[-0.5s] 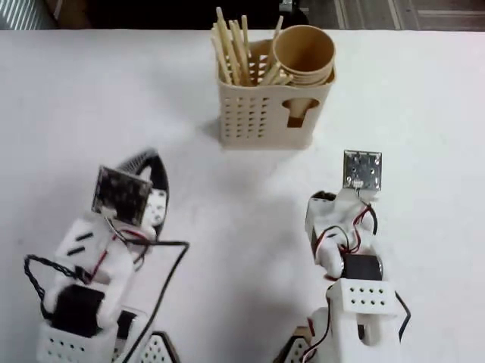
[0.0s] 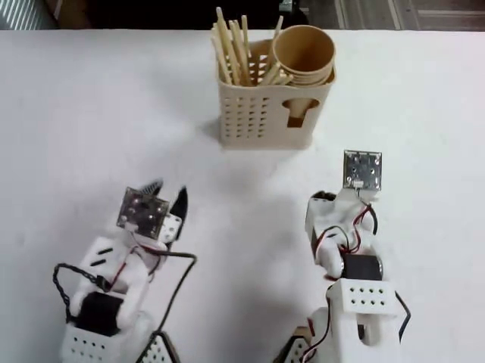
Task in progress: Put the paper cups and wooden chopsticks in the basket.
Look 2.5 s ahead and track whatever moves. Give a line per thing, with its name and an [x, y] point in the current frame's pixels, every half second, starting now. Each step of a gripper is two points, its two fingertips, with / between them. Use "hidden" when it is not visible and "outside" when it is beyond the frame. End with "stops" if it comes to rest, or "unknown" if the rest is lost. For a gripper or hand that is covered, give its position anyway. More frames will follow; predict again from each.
left gripper: [184, 185]/[162, 180] [190, 199]/[167, 196] [186, 221]/[163, 218] [175, 231]/[153, 229] [163, 237]/[141, 237] [152, 244]/[129, 246]
right gripper: [324, 200]/[328, 200] [316, 190]/[320, 191] [287, 196]/[291, 196] [283, 216]/[287, 215] [287, 238]/[290, 238] [290, 261]/[294, 260]

